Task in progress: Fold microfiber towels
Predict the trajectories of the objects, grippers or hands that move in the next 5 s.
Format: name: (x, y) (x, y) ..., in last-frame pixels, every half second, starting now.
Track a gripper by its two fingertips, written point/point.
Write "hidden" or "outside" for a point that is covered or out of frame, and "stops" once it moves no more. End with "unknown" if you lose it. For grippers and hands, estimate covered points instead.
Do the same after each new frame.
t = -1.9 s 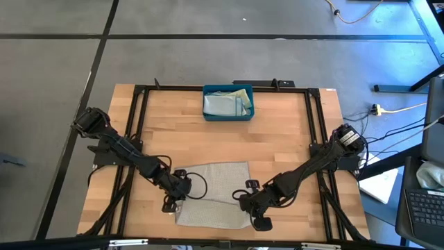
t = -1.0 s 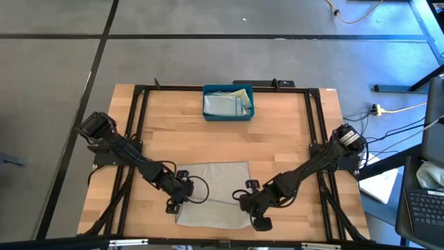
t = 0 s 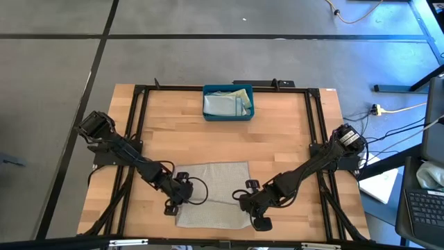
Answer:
light grey microfiber towel: (212, 195) (212, 192) (212, 189) (212, 185) (213, 183) stops
robot's left gripper: (188, 200)/(187, 203) (184, 201)/(184, 201) (180, 182)/(180, 182) (176, 167)/(176, 167) (178, 162)/(178, 163) (175, 158)/(176, 164) (184, 174)/(183, 180) (181, 196)/(180, 202) (182, 201)/(180, 207) (180, 200)/(178, 206) (178, 199)/(176, 204)
robot's right gripper: (247, 212)/(247, 211) (245, 208)/(245, 207) (243, 184)/(243, 184) (246, 168)/(246, 167) (246, 167)/(246, 166) (245, 168)/(246, 161) (244, 169)/(247, 160) (238, 202)/(238, 192) (247, 203)/(246, 194) (249, 200)/(249, 194) (249, 199)/(249, 198)

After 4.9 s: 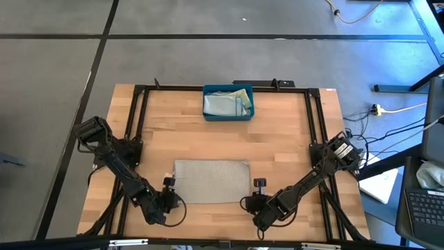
light grey microfiber towel: (212, 181) (211, 182) (209, 183) (206, 184) (199, 185) (194, 183) (190, 181) (187, 179) stops
robot's left gripper: (178, 199)/(177, 204) (178, 199)/(178, 200) (173, 191)/(173, 191) (169, 192)/(169, 194) (191, 205)/(190, 209) (195, 203)/(195, 207) (186, 187)/(187, 190) (172, 177)/(173, 180) (175, 182)/(176, 184) stops
robot's right gripper: (249, 199)/(249, 198) (241, 210)/(241, 209) (238, 206)/(238, 206) (227, 211)/(227, 210) (210, 207)/(210, 206) (205, 198)/(204, 198) (198, 190)/(197, 190) (186, 173)/(186, 173) (176, 174)/(176, 174) (169, 169)/(169, 169) (176, 180)/(171, 175)

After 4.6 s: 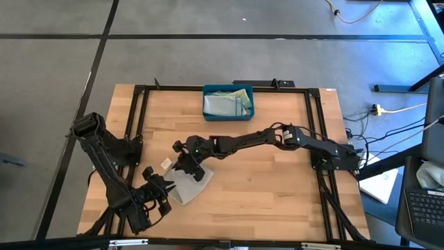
light grey microfiber towel: (185, 178) (185, 179) (185, 179) (185, 179) (185, 179) (185, 179) (185, 179) (191, 177) (195, 177) (196, 177) (187, 178)
robot's left gripper: (174, 183)/(176, 185) (174, 183)/(175, 186) (173, 185)/(174, 187) (176, 184)/(177, 187) (175, 185)/(176, 188) (175, 186)/(175, 189) (177, 188)/(178, 190) (194, 198)/(194, 201) (197, 194)/(198, 199) (207, 194)/(208, 199) (191, 204)/(193, 208)
robot's right gripper: (172, 170)/(171, 169) (175, 178)/(170, 171) (190, 162)/(187, 156) (210, 187)/(204, 183) (202, 197)/(196, 193) (203, 193)/(198, 188) (203, 192)/(198, 187) (209, 188)/(204, 184) (217, 184)/(213, 179) (217, 185)/(212, 180) (221, 183)/(217, 178)

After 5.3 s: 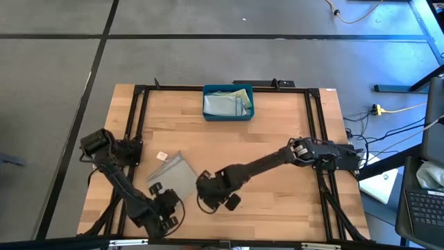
light grey microfiber towel: (173, 178) (172, 178) (172, 178) (172, 178) (172, 178) (172, 178) (172, 178) (173, 178) (174, 177) (182, 170) (196, 164)
robot's left gripper: (174, 201)/(175, 204) (164, 195)/(165, 199) (169, 195)/(169, 198) (176, 205)/(178, 212) (172, 201)/(176, 210) (172, 201)/(175, 210) (167, 200)/(170, 208) (168, 201)/(171, 208) (172, 204)/(172, 205) (167, 182)/(168, 182) (182, 171)/(182, 171)
robot's right gripper: (218, 196)/(212, 191) (203, 198)/(197, 193) (201, 194)/(195, 191) (201, 185)/(196, 181) (201, 187)/(196, 182) (200, 187)/(196, 182) (200, 191)/(196, 186) (200, 191)/(195, 187) (198, 190)/(197, 188) (201, 174)/(201, 174) (217, 171)/(217, 171)

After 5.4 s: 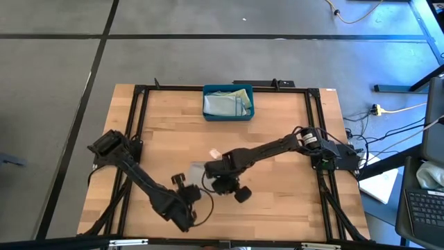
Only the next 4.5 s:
light grey microfiber towel: (210, 174) (205, 165) (206, 154) (212, 133) (209, 104) (228, 110) (227, 102) (224, 83) (225, 79) (224, 101)
robot's left gripper: (191, 190)/(191, 190) (189, 183)/(189, 183) (188, 167)/(188, 167) (195, 125)/(195, 125) (191, 89)/(191, 89) (221, 100)/(221, 100) (212, 91)/(212, 91) (210, 67)/(210, 67) (207, 62)/(207, 62) (210, 107)/(210, 107)
robot's right gripper: (228, 193)/(228, 192) (225, 179)/(225, 179) (224, 161)/(224, 160) (232, 126)/(232, 125) (226, 105)/(226, 104) (243, 101)/(243, 100) (242, 94)/(242, 93) (242, 72)/(242, 71) (241, 67)/(241, 67) (243, 111)/(243, 111)

